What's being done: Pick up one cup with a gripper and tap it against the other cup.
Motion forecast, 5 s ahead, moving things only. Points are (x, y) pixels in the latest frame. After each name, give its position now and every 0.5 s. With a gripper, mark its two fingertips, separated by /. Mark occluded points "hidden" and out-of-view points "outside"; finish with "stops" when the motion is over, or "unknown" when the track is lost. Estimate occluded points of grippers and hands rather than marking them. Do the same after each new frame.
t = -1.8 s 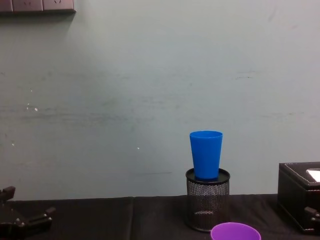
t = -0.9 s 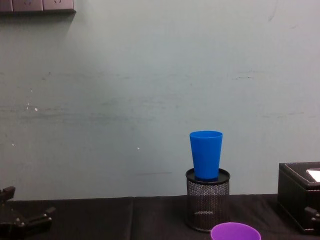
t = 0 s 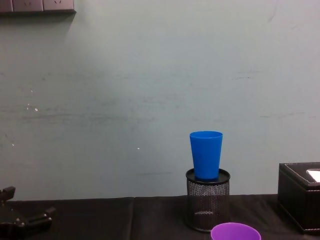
purple plastic cup: (235, 239) (235, 239) (235, 239) (234, 239) (233, 239) (233, 220) (230, 176) (229, 167) stops
right gripper: outside (253, 239)/(289, 235) (219, 239)/(258, 230) (211, 239)/(247, 228) (207, 239)/(239, 227) (207, 215)/(235, 204) (203, 160)/(232, 151) (202, 150)/(231, 142) stops

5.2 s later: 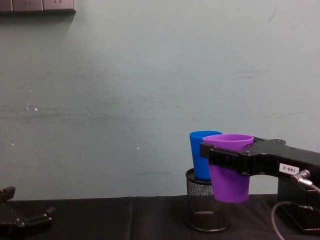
purple plastic cup: (229, 166) (229, 166) (229, 166) (229, 166) (227, 168) (222, 171) (213, 169) (211, 165) (212, 158) (211, 152) (210, 152)
right gripper: (202, 150)/(231, 142) (202, 150)/(231, 142) (202, 150)/(231, 142) (202, 150)/(231, 142) (201, 151)/(230, 144) (198, 154)/(225, 148) (191, 154)/(216, 147) (190, 151)/(214, 145) (191, 144)/(214, 139) (190, 138)/(213, 133) (190, 138)/(213, 133)

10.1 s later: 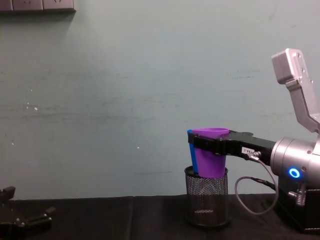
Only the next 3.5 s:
purple plastic cup: (210, 152) (209, 159) (218, 206) (228, 235) (229, 238) stops
right gripper: (190, 139)/(213, 134) (187, 144)/(212, 138) (193, 189)/(221, 178) (202, 233)/(231, 219) (202, 195)/(243, 177) (242, 180)/(286, 168) (267, 193)/(312, 184) (268, 200)/(313, 190)

